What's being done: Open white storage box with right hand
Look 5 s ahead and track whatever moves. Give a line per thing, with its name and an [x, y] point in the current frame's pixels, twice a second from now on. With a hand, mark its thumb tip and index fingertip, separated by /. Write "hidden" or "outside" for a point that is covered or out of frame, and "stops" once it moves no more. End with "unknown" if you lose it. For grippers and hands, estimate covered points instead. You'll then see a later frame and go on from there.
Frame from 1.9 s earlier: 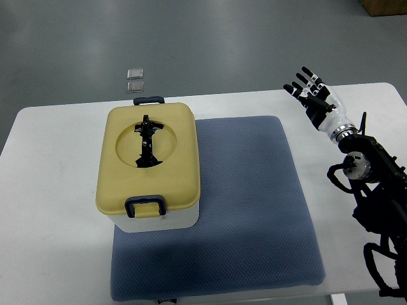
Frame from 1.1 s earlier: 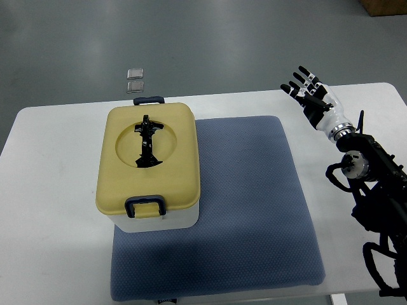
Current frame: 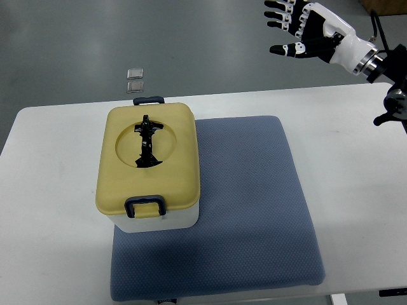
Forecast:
yellow lid with black handle: [149, 158] [149, 158] [149, 158] [149, 158] [149, 158] [149, 158] [149, 158] [149, 158] [147, 143] [154, 103] [209, 99]
white and black robot hand: [271, 50]/[268, 24] [234, 88]/[209, 30] [200, 110]/[156, 57] [169, 132]/[113, 92] [156, 142]/[95, 110] [154, 142]/[93, 118] [153, 145]/[98, 129] [151, 137]/[128, 139] [151, 116]/[129, 118] [161, 71]/[138, 71] [218, 70]/[196, 68]

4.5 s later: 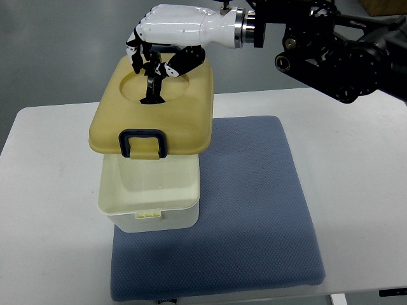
yellow lid with black handle: [153, 103] [209, 99] [264, 95] [276, 116] [267, 137] [257, 153] [249, 168] [243, 180] stops
white and black robot hand: [160, 71]/[137, 71] [218, 70]/[196, 68] [275, 68]/[255, 65] [289, 91]/[269, 87] [276, 114]/[257, 111] [266, 131]/[241, 125] [258, 148]/[225, 136] [253, 161]/[215, 146] [260, 162]/[229, 146] [282, 135]/[260, 116] [290, 71]/[294, 50]

